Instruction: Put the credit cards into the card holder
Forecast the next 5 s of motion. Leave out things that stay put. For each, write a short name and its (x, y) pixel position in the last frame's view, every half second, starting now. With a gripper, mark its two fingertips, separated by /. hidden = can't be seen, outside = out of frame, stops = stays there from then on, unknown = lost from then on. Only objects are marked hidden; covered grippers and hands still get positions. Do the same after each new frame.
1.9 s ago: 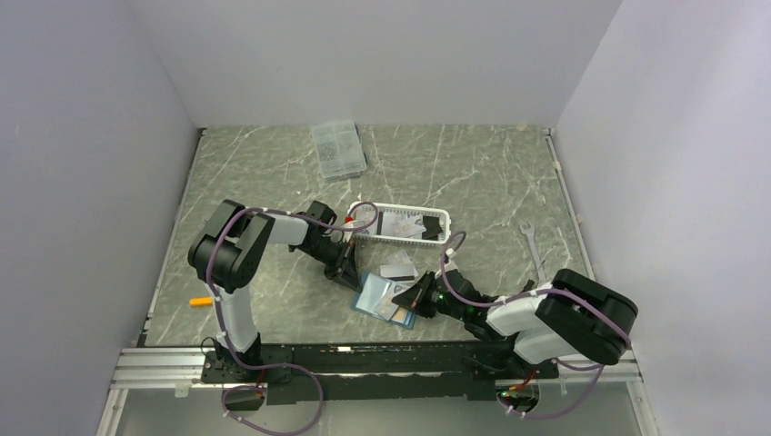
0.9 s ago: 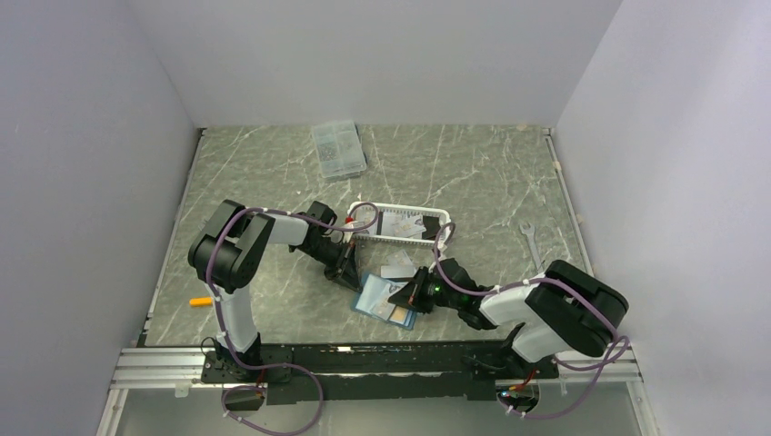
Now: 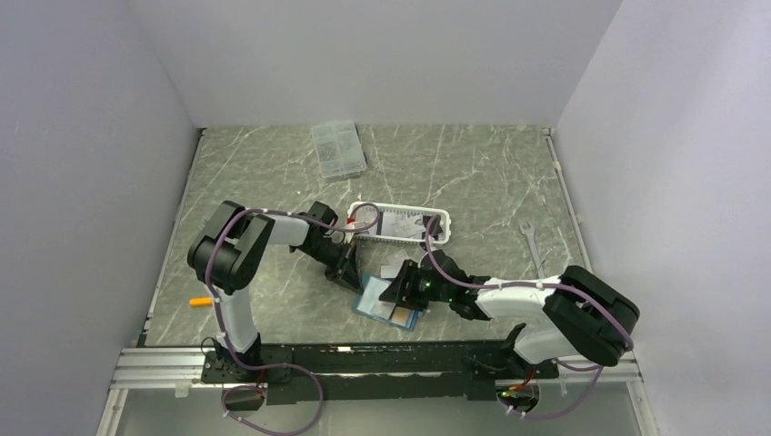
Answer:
blue card holder: (388, 301) (388, 301) (387, 301) (383, 298) (373, 292) (370, 290) (379, 292) (385, 298) stops
white credit card: (384, 300) (382, 299) (376, 297) (370, 294) (361, 287) (359, 285) (366, 284) hidden hidden hidden hidden
robot's left gripper: (362, 291)/(362, 291) (363, 290)/(363, 290) (363, 289)/(363, 289) (361, 289)/(361, 289) (349, 281)/(349, 281) (346, 278)/(346, 278) (368, 282)/(368, 282) (389, 295)/(393, 297) (386, 301)/(391, 309) (371, 277)/(372, 284) (350, 246)/(350, 246)
robot's right gripper: (381, 296)/(392, 301) (382, 298)/(397, 304) (369, 298)/(386, 301) (361, 299)/(380, 299) (366, 285)/(391, 285) (388, 299)/(410, 299) (409, 305)/(410, 305) (412, 309)/(413, 309) (410, 306)/(416, 307) (404, 289)/(416, 292) (390, 275)/(399, 276)

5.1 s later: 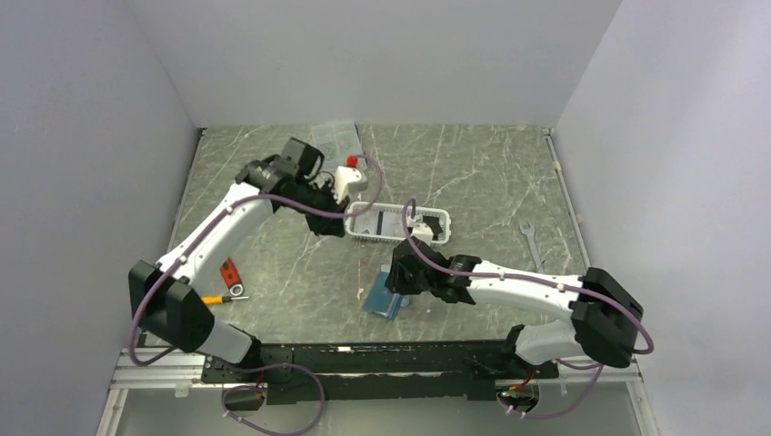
robot's left gripper: (345, 235)/(345, 235) (341, 258)/(349, 285) (343, 304)/(342, 322) (373, 299)/(366, 319) (377, 299)/(372, 311) stops
robot's right gripper: (387, 282)/(395, 282) (393, 297)/(398, 297) (393, 296)/(397, 296) (397, 293)/(401, 293) (401, 289)/(411, 291) (402, 292)/(415, 294) (408, 297)/(410, 298) (414, 302)/(414, 302) (405, 289)/(405, 289) (397, 285)/(415, 287) (408, 297)/(414, 299)

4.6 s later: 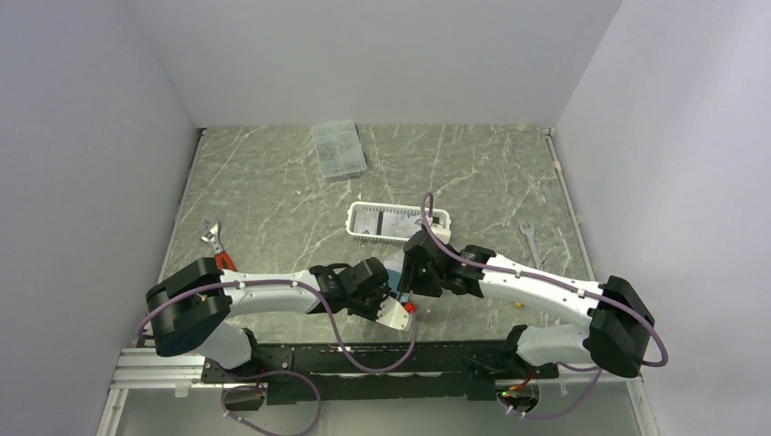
robot's left gripper: (377, 299)/(375, 306) (377, 299)/(375, 306) (377, 299)/(375, 306) (377, 300)/(375, 306) (377, 301)/(375, 307) (377, 301)/(375, 306) (377, 301)/(375, 306) (377, 299)/(375, 307) (373, 259)/(369, 289) (312, 213)/(326, 246) (288, 187)/(313, 206)
robot's right gripper: (400, 287)/(415, 289) (410, 300)/(414, 301) (409, 299)/(412, 300) (403, 290)/(403, 290) (391, 289)/(391, 289) (388, 289)/(388, 289) (387, 290)/(387, 290) (387, 294)/(388, 294) (385, 298)/(386, 298) (370, 290)/(386, 290) (319, 238)/(355, 232)

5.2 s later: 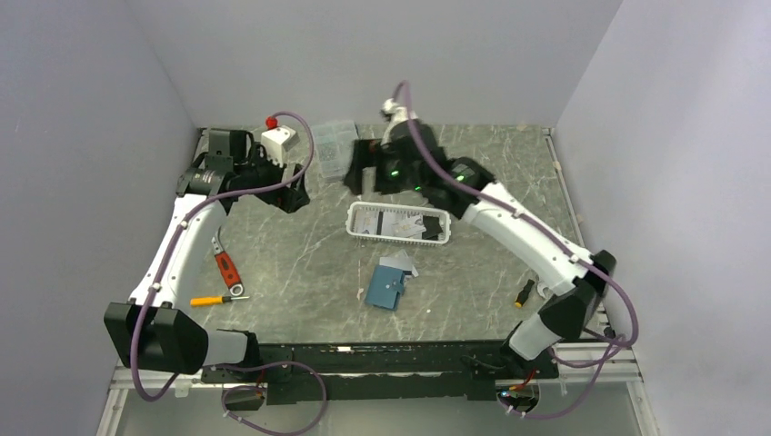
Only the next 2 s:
robot's left gripper: (282, 184)/(308, 199) (259, 209)/(287, 216) (254, 212)/(284, 218) (241, 207)/(273, 211) (242, 219)/(275, 221)
robot's right gripper: (347, 180)/(383, 178) (479, 210)/(513, 217) (502, 211)/(534, 222) stops

